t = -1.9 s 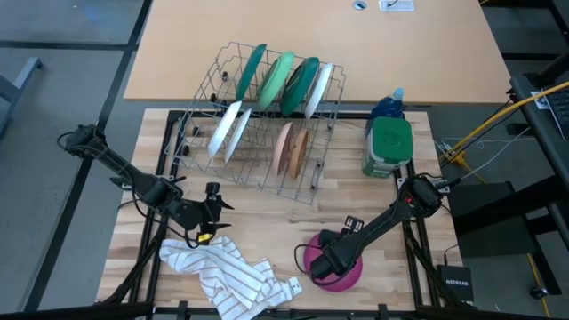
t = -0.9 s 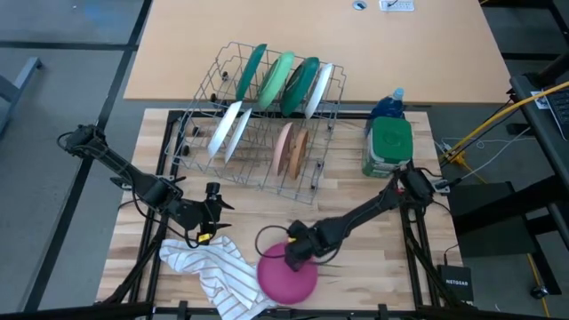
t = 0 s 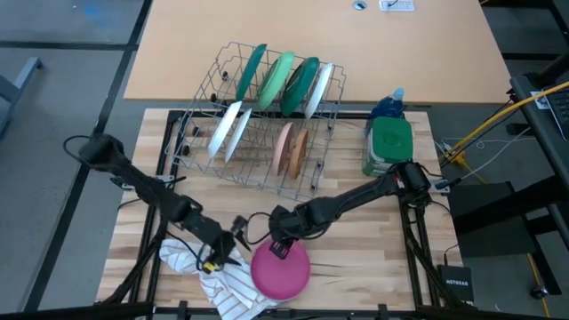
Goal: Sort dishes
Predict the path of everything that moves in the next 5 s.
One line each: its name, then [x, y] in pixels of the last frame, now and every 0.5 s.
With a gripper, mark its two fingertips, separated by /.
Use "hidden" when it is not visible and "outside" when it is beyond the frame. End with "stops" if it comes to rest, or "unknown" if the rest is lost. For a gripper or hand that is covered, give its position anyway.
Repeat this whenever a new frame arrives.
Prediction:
magenta plate: [280, 269] [281, 269] [281, 266] [282, 256] [283, 247] stops
robot's left gripper: [250, 252]/[241, 264] [260, 263]/[249, 272] [258, 263]/[250, 267] [259, 261]/[259, 261] stops
robot's right gripper: [278, 239]/[282, 233] [292, 251]/[295, 243] [297, 265]/[301, 256] [293, 276]/[296, 268] [299, 277]/[299, 268] [301, 277]/[299, 268] [303, 272]/[300, 263] [306, 269]/[303, 261] [304, 265]/[303, 262] [299, 268]/[299, 268] [299, 270]/[299, 267]

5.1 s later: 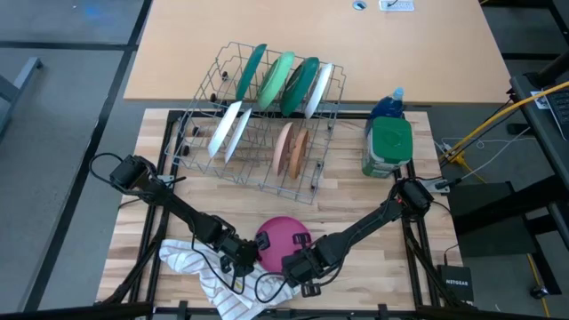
magenta plate: [284, 245] [284, 245] [284, 246] [288, 246] [291, 244] [286, 244] [280, 244] [267, 231] [246, 192] [239, 146] [256, 125]
robot's left gripper: [260, 259]/[259, 260] [261, 259]/[259, 260] [260, 259]/[260, 260] [264, 253]/[262, 254] [261, 243]/[256, 247] [246, 238]/[242, 243] [237, 230]/[234, 236] [217, 222]/[215, 230] [202, 215]/[199, 222] [202, 207]/[199, 215] [203, 204]/[201, 212]
robot's right gripper: [299, 271]/[299, 266] [302, 275]/[300, 264] [306, 271]/[304, 263] [303, 271]/[303, 270] [302, 274]/[302, 274] [301, 274]/[301, 274] [285, 278]/[285, 278] [263, 259]/[264, 259] [235, 217]/[235, 217] [229, 171]/[229, 171] [255, 146]/[255, 146]

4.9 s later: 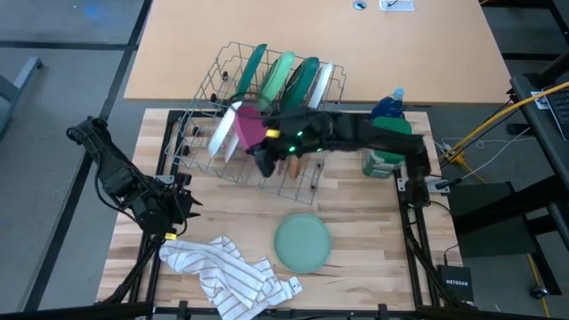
magenta plate: [250, 128] [283, 113] [265, 125] [248, 137] [246, 141] [252, 139] [252, 137] [252, 137] [252, 137] [250, 138] [248, 141]
robot's right gripper: [246, 153]/[246, 153] [280, 136]/[280, 136] [262, 127]/[262, 127] [235, 147]/[236, 147] [238, 158]/[238, 157] [250, 149]/[250, 149] [249, 145]/[249, 145] [248, 138]/[248, 138] [249, 139]/[249, 139] [247, 143]/[247, 143] [242, 151]/[243, 151]

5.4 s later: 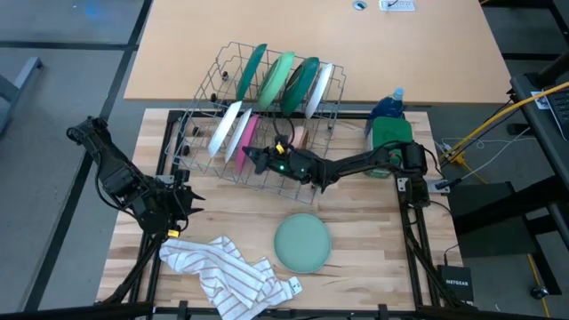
robot's right gripper: [243, 147]/[243, 147] [246, 143]/[246, 142] [243, 146]/[245, 146] [248, 138]/[249, 138] [252, 134]/[252, 134] [256, 129]/[257, 129] [251, 134]/[251, 134] stops

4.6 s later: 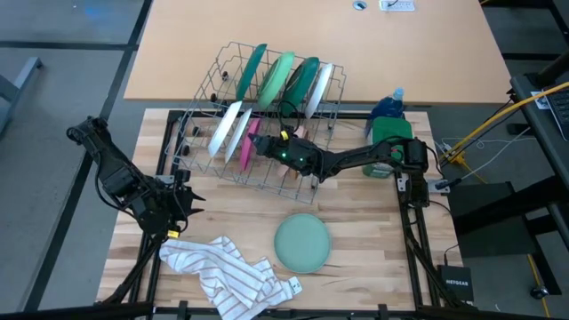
robot's left gripper: [205, 200]/[204, 208] [205, 200]/[204, 208] [205, 200]/[204, 208] [205, 200]/[204, 208] [205, 200]/[204, 208] [206, 200]/[204, 208] [217, 198]/[216, 206] stops
robot's right gripper: [249, 133]/[251, 133] [248, 132]/[252, 133] [251, 123]/[253, 126] [251, 122]/[253, 124] [253, 123]/[255, 126] [252, 126]/[255, 129] [248, 125]/[253, 128] [252, 132]/[258, 134] [252, 132]/[258, 135] [254, 130]/[260, 132] [257, 136]/[263, 136]

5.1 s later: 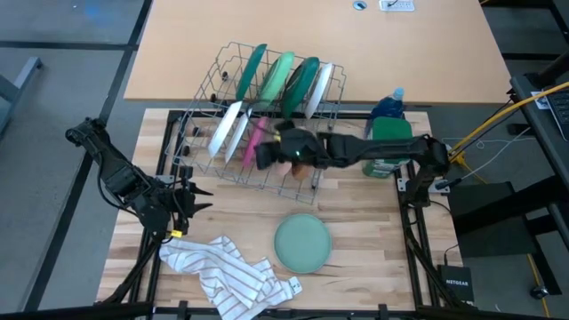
robot's right gripper: [255, 145]/[261, 143] [263, 214]/[267, 207] [264, 241]/[267, 233] [272, 279]/[275, 271] [294, 282]/[297, 274] [303, 288]/[304, 279] [304, 281]/[305, 272] [304, 275]/[306, 267] [305, 272]/[306, 263] [305, 271]/[306, 263] [299, 274]/[299, 273]

